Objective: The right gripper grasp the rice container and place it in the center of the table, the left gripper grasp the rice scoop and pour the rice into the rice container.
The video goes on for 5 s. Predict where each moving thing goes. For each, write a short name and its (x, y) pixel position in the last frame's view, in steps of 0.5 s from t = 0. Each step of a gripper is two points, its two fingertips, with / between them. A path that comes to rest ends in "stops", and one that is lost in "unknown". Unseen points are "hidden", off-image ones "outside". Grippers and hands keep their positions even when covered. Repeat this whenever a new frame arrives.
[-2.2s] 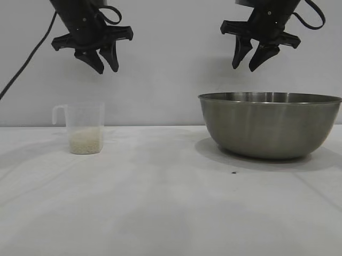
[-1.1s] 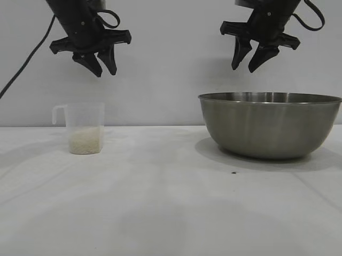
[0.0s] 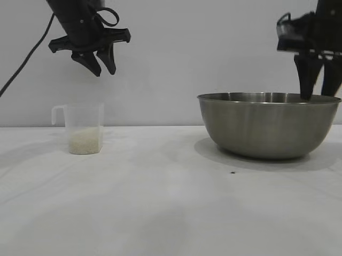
stainless steel bowl: (269, 124) (248, 126) (219, 133) (201, 138) stops
left gripper: (98, 76)/(113, 74) (98, 76)/(113, 74) (97, 75)/(112, 73) (96, 67)/(111, 64) (95, 49)/(110, 46) (92, 42)/(107, 40) (76, 50)/(93, 49) (35, 71)/(55, 71) (17, 100)/(37, 101) (33, 124)/(48, 124) (58, 125)/(67, 127)
right gripper: (306, 99)/(326, 100) (301, 117)/(309, 117) (273, 122)/(283, 121) (249, 93)/(268, 94) (235, 27)/(268, 31) outside outside outside outside outside outside

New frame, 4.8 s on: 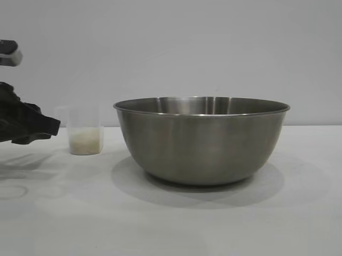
clear plastic measuring cup: (83, 127) (84, 127) (95, 125) (110, 99) (134, 48) (155, 55) (163, 63) (169, 63) (121, 66) (79, 104) (64, 133)
left gripper: (47, 126)/(58, 127) (70, 124)/(76, 126) (86, 112)/(91, 113) (99, 85)/(104, 86) (124, 21)/(126, 24) (171, 18)/(168, 27) (190, 32)/(186, 38) (187, 28)/(183, 35) (120, 42)/(122, 46) (71, 89)/(76, 91) (57, 117)/(62, 119)

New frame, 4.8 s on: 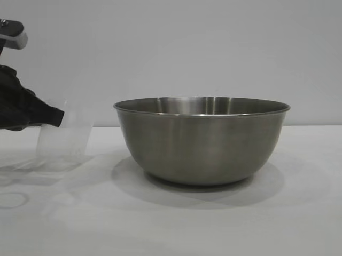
clear plastic measuring cup: (65, 131) (63, 136) (61, 141) stops

